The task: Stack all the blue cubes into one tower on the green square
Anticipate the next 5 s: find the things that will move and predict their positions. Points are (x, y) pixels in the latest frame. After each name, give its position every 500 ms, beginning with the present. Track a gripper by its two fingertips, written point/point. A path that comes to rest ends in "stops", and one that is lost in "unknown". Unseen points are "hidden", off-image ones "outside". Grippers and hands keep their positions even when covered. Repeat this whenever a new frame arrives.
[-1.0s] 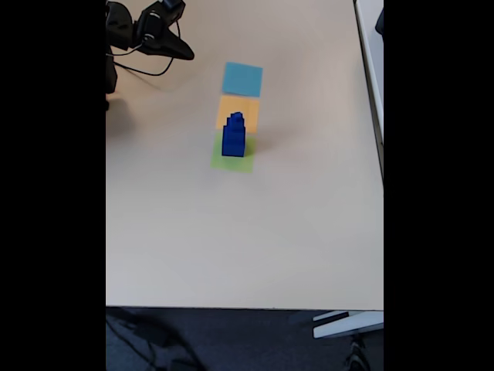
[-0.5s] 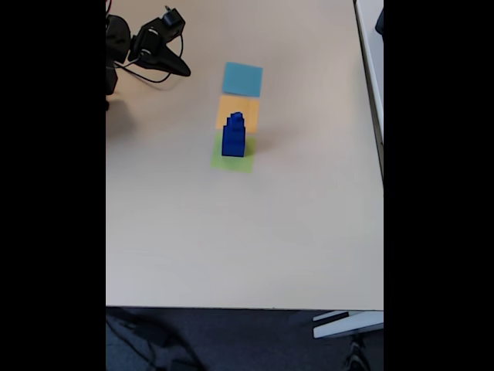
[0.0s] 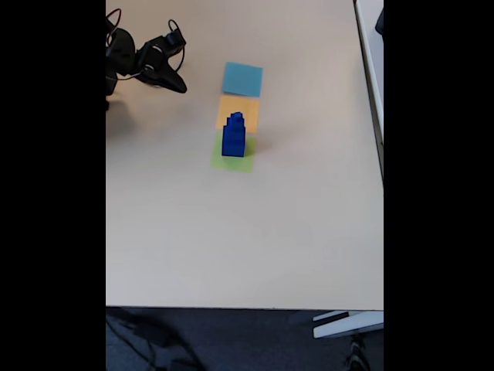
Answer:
gripper: (184, 95)/(184, 95) (175, 97)/(175, 97) (177, 89)/(177, 89) (177, 87)/(177, 87) stops

